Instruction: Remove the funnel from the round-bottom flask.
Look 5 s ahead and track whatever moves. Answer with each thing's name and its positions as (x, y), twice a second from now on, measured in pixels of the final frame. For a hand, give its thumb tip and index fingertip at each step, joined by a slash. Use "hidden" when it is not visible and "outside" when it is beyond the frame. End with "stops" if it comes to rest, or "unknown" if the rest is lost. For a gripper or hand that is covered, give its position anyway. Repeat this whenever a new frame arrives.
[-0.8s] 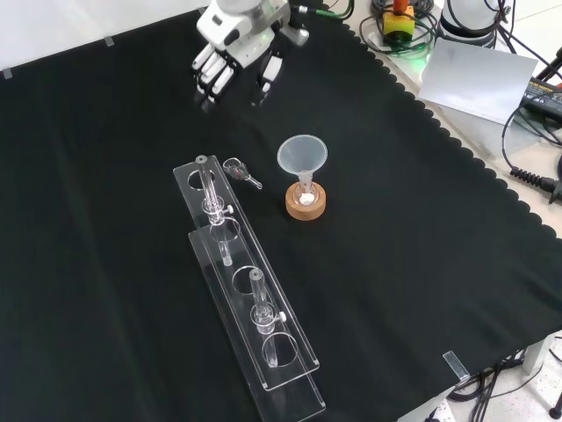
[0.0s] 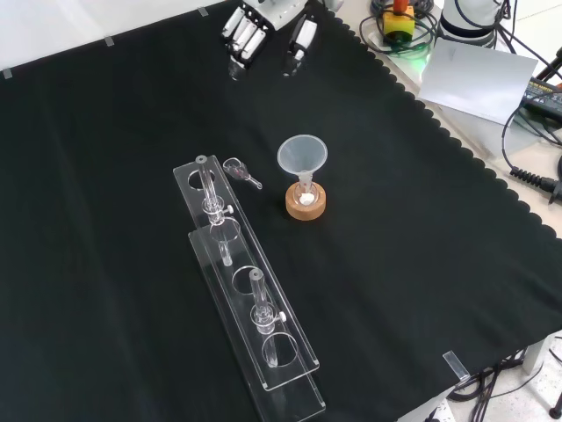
translucent plastic funnel: (303, 159) (303, 159) (303, 159) (303, 159) (303, 159) (303, 159) (303, 159) (303, 159) (303, 158) (302, 153) (299, 136)
white five-fingered robot hand: (287, 75)/(236, 78) (312, 92)/(252, 99) (330, 111)/(264, 124) (337, 130)/(272, 150) (342, 140)/(277, 163) (344, 147)/(277, 171) (342, 151)/(277, 175) (341, 154)/(277, 178) (338, 154)/(276, 178) (335, 150)/(274, 171) (332, 136)/(270, 155)

